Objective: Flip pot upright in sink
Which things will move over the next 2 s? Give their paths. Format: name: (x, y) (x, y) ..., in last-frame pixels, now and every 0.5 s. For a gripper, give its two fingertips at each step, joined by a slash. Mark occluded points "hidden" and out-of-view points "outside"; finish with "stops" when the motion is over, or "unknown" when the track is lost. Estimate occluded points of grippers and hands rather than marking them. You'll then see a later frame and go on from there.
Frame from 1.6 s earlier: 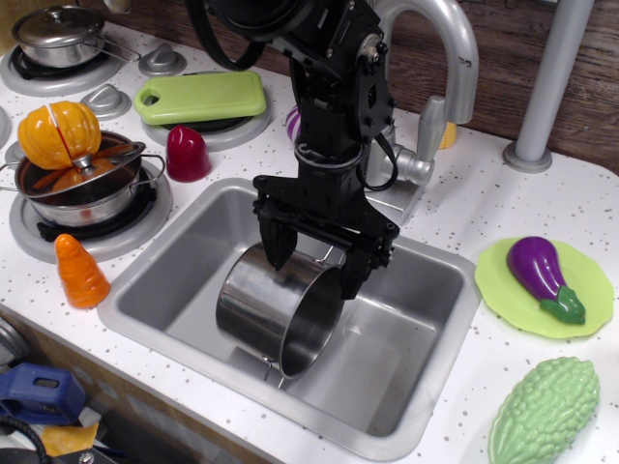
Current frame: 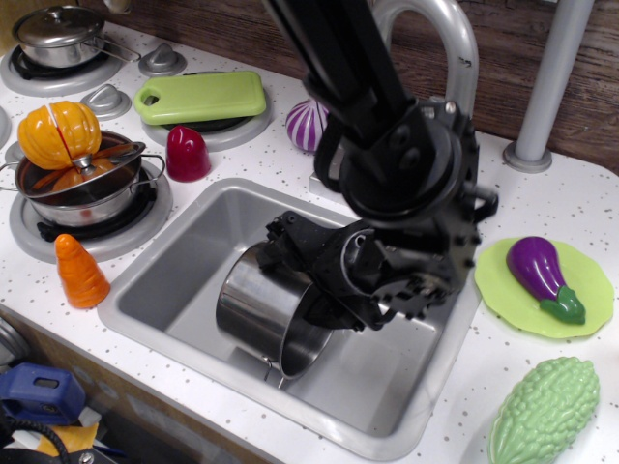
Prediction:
steel pot: (280, 308) (286, 309) (292, 310) (290, 310) (281, 309)
black robot gripper: (259, 263)/(308, 317) (255, 264)/(301, 310) (250, 265)/(295, 303) (242, 260)/(281, 295) (230, 253)/(263, 288)

